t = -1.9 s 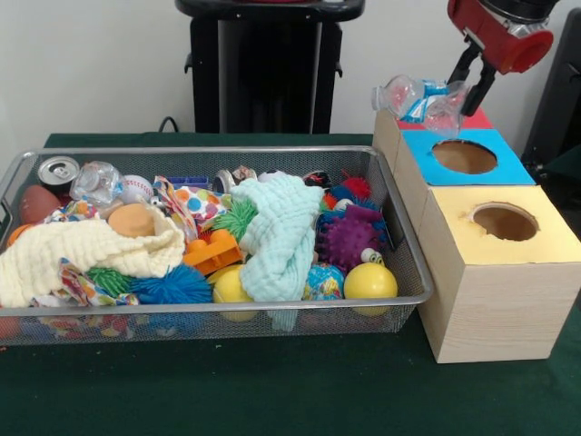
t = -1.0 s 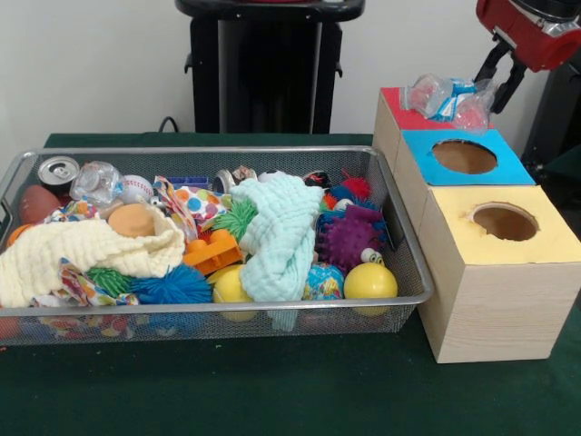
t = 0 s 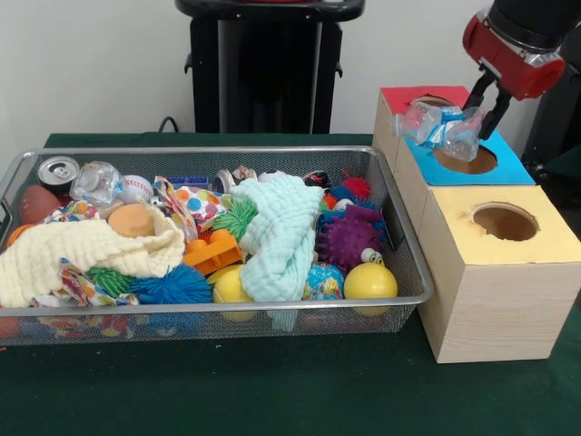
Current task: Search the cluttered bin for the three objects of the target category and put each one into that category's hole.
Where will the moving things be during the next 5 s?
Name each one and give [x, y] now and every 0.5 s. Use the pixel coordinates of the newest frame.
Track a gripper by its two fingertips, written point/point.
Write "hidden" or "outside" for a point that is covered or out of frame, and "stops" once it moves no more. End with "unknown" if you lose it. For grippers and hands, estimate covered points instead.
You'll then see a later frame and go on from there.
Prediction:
crushed clear plastic bottle with blue label: [439, 130] [427, 135] [434, 134] [450, 139] [461, 141] hidden hidden hidden hidden hidden hidden
gripper: [471, 128]/[463, 121] [456, 135]/[450, 128] [463, 138]/[457, 131] [480, 147]/[474, 140] [490, 160]/[490, 160] [490, 160]/[490, 160] [490, 160]/[490, 160] [477, 149]/[477, 149] [404, 126]/[404, 126] [306, 125]/[306, 125] [241, 147]/[241, 147]

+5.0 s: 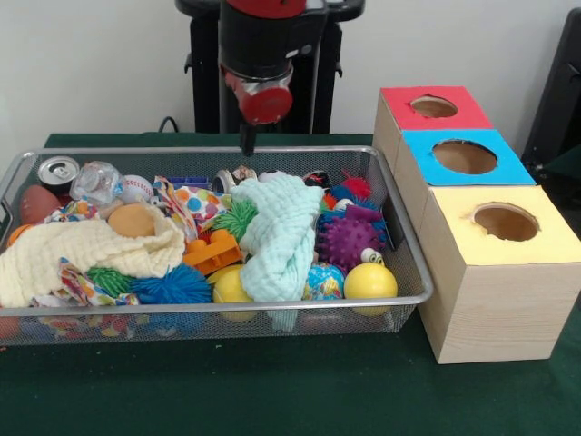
gripper: [237, 148]/[237, 148] [205, 163]/[205, 163] [200, 172]/[200, 172] [195, 186]/[195, 186] [175, 186]/[175, 186] [154, 184]/[154, 184] [136, 187]/[136, 187] [124, 197]/[124, 197] [117, 194]/[117, 194] [108, 180]/[108, 180] [100, 178]/[100, 178]

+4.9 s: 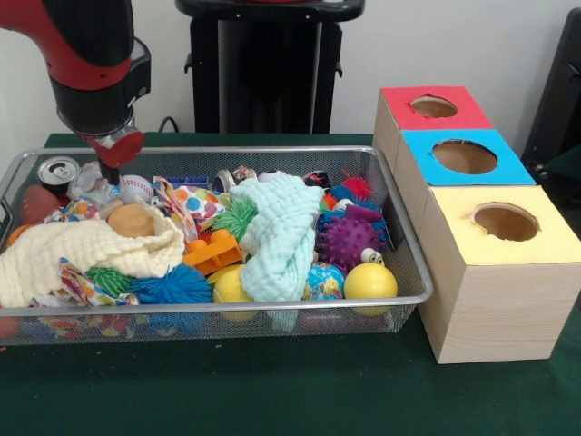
gripper: [104, 178]/[104, 178] [96, 177]/[96, 177] [96, 177]/[96, 177] [93, 164]/[92, 164] [105, 171]/[83, 153] [116, 176]/[93, 158] [127, 203]/[104, 187] [132, 221]/[109, 206] [125, 217]/[101, 201] [94, 191]/[69, 174] [82, 177]/[55, 159]

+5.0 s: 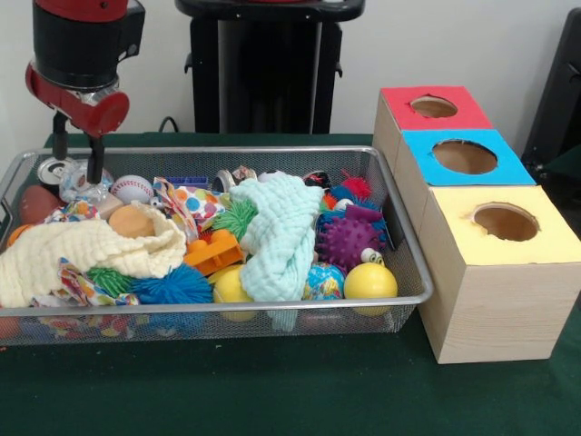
gripper: [84, 177]/[58, 159] [112, 177]/[86, 161] [126, 186]/[101, 171] [133, 196]/[109, 181] [122, 186]/[98, 170] [109, 178]/[84, 162] [103, 189]/[78, 174] [101, 194]/[77, 179] [106, 199]/[82, 184] stops

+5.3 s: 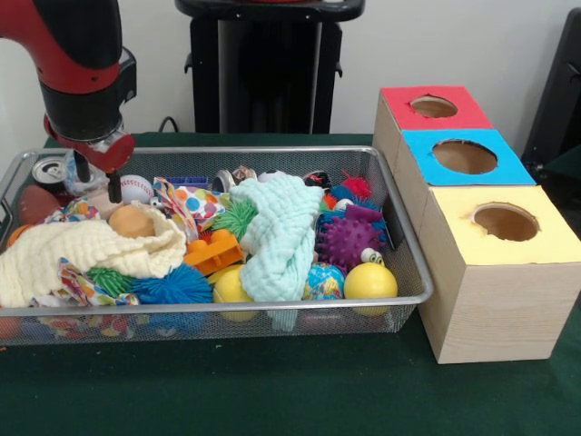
gripper: [107, 197]/[83, 183] [109, 194]/[86, 179] [110, 194]/[86, 179] [114, 193]/[89, 178] [107, 184]/[107, 184] [117, 181]/[117, 181] [108, 172]/[108, 172] [111, 164]/[85, 148] [112, 154]/[87, 138] [104, 160]/[82, 146] [113, 173]/[92, 158]

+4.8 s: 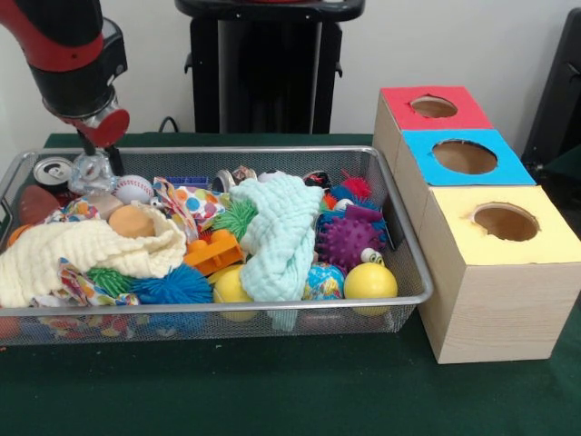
crushed clear plastic bottle with blue label: [93, 173] [94, 174] [94, 176] [85, 183] [88, 183] [92, 193] [63, 173] [60, 174] stops
gripper: [110, 170]/[89, 155] [111, 172]/[90, 158] [110, 174]/[89, 160] [100, 170]/[100, 170] [105, 171]/[105, 171] [109, 180]/[109, 180] [118, 228]/[118, 228] [127, 234]/[127, 234] [135, 221]/[135, 221] [135, 210]/[135, 210] [125, 171]/[125, 171]

